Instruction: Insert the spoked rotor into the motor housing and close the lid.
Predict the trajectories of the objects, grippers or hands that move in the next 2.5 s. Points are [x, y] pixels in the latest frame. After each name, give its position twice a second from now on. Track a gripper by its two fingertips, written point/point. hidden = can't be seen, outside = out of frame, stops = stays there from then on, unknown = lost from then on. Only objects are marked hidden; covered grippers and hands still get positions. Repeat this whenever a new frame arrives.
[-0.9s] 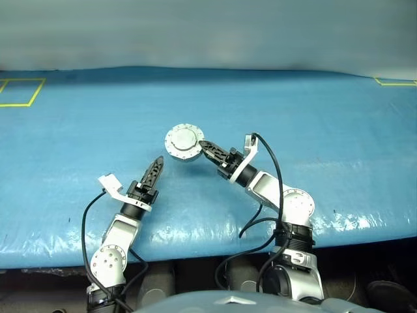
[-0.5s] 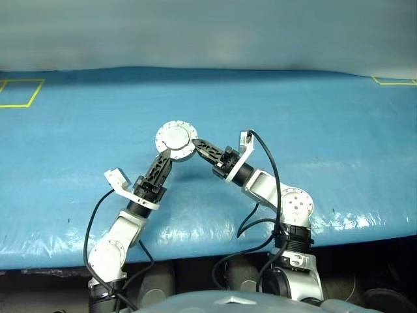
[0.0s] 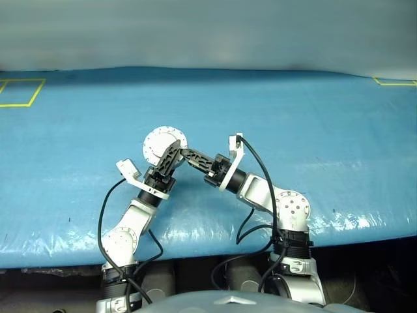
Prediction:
round silver motor housing: [165, 146] [166, 146] [147, 148] [119, 149] [108, 150] [107, 151]
left gripper: [179, 140]/[176, 154] [175, 139]/[174, 150] [154, 140]/[152, 150] [126, 138]/[125, 151] [85, 137]/[78, 158] [63, 113]/[46, 136]
right gripper: [180, 151]/[182, 155] [180, 149]/[183, 154] [186, 146]/[188, 151] [193, 143]/[195, 149] [197, 142]/[198, 148] [201, 140]/[204, 149]

